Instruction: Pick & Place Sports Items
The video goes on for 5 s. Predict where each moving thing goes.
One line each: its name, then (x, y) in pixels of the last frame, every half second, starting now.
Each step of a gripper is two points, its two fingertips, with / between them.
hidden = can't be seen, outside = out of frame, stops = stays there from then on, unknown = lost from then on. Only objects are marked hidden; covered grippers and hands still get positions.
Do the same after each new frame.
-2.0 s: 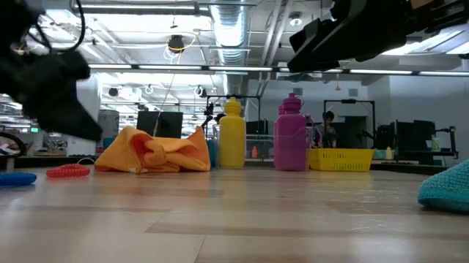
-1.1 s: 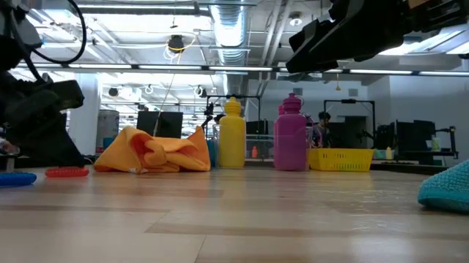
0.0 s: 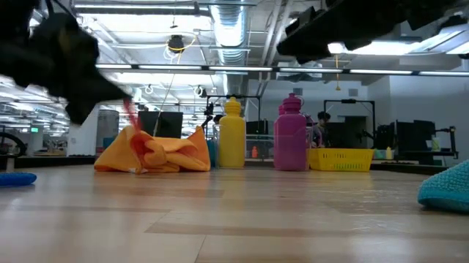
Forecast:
red coil wristband: (133, 117) (164, 29) (207, 39) (242, 50) hidden (256, 40) (256, 43) (258, 44) (267, 48) (284, 56) (319, 57)
robot's left gripper: (136, 87)/(136, 87) (163, 6)/(163, 6) (209, 21)/(209, 21) (252, 17)/(252, 16) (249, 33)/(249, 33) (250, 41)/(250, 41) (249, 45)/(249, 45) (249, 45)/(249, 45) (244, 61)/(252, 52) (224, 54)/(236, 43) (213, 43)/(222, 30)
robot's right gripper: (300, 37)/(281, 49) outside/(244, 7) (238, 13)/(243, 20) (243, 31)/(250, 35) (246, 35)/(254, 38) (246, 36)/(254, 39) (247, 36)/(253, 39) (250, 39)/(251, 40) (251, 41)/(251, 41) (274, 52)/(274, 52) (314, 49)/(314, 49)

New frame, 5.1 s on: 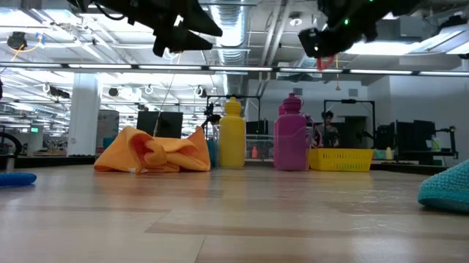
red coil wristband: (326, 58) (331, 86) (337, 114) (329, 124) hidden hidden hidden hidden hidden hidden hidden
robot's left gripper: (212, 45)/(222, 33) (211, 52)/(220, 40) (211, 52)/(220, 40) (211, 52)/(220, 40) (211, 52)/(220, 40) (211, 52)/(221, 41) (209, 58)/(220, 48) (223, 26)/(230, 13) (230, 13)/outside (231, 12)/outside (231, 17)/outside
robot's right gripper: (316, 56)/(316, 56) (326, 101)/(327, 101) (331, 115)/(332, 115) (324, 124)/(326, 123) (318, 125)/(329, 122) (315, 88)/(326, 82) (316, 57)/(326, 50) (346, 60)/(337, 69) (419, 96)/(380, 109) outside/(403, 78) outside/(412, 110)

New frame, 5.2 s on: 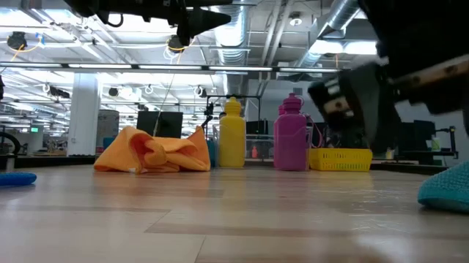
robot's left gripper: (231, 17)/outside (229, 10)/outside (228, 4)/outside (229, 2)/outside (229, 1)/outside (229, 2)/outside (229, 2)/outside (229, 2)/outside outside outside outside
robot's right gripper: outside/(388, 149) outside outside outside/(464, 225) outside/(411, 224) outside/(390, 218) outside/(420, 225) (460, 176)/(456, 176) outside outside (324, 25)/(324, 25)

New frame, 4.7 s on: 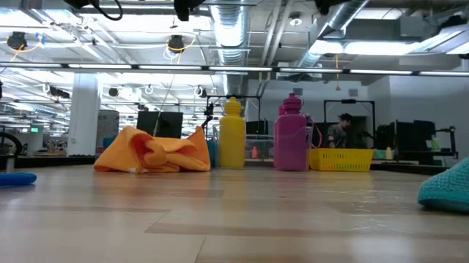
robot's left gripper: outside outside outside outside outside outside outside outside outside (117, 20)/outside (66, 89)/(38, 73)
robot's right gripper: (322, 4)/(322, 4) (335, 32)/(335, 32) (333, 83)/(333, 83) (343, 113)/(344, 113) (341, 113)/(347, 112) (332, 107)/(341, 107) (286, 40)/(291, 44) outside outside/(336, 8) (331, 12)/(310, 26) outside/(315, 17)

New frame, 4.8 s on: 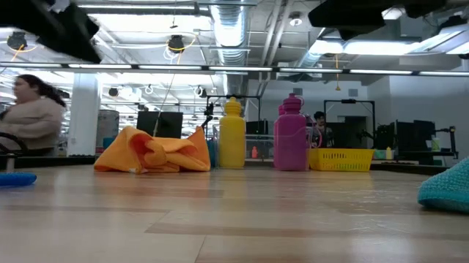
blue coil wristband: (13, 179) (13, 179) (13, 179) (16, 180) (18, 180) (27, 160) (88, 104) (192, 50) (238, 16) (245, 22) (248, 19)
robot's left gripper: (94, 63)/(60, 43) (50, 103)/(42, 81) (18, 166)/(15, 151) (16, 183)/(13, 168) (36, 195)/(27, 192) (34, 188)/(33, 188) (131, 58)/(130, 57) (210, 37)/(210, 36) (246, 3)/(246, 3) outside outside
robot's right gripper: outside/(314, 18) (316, 16)/(300, 27) (319, 28)/(305, 40) (326, 24)/(311, 40) (324, 26)/(309, 40) (325, 29)/(310, 42) (320, 31)/(307, 44) (273, 9)/(274, 23) (255, 31)/(261, 43) (255, 32)/(261, 44) (257, 37)/(261, 44)

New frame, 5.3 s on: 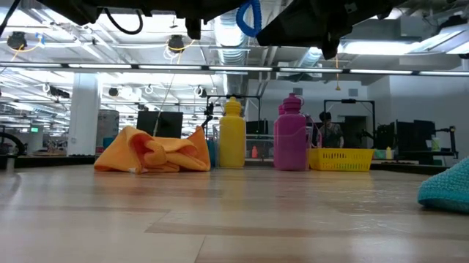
blue coil wristband: (249, 17) (259, 23) (269, 30) (281, 41) (303, 70) (325, 99) hidden hidden hidden hidden hidden
robot's left gripper: outside (251, 3)/outside outside outside outside outside outside outside outside outside (75, 1)/outside
robot's right gripper: (259, 41)/(259, 41) (259, 41)/(259, 41) (271, 52)/(271, 52) (286, 65)/(286, 65) (308, 69)/(308, 69) (340, 116)/(340, 116) (339, 116)/(342, 116) (328, 98)/(334, 97) outside/(299, 6) (341, 53)/(327, 61) (337, 84)/(321, 88)

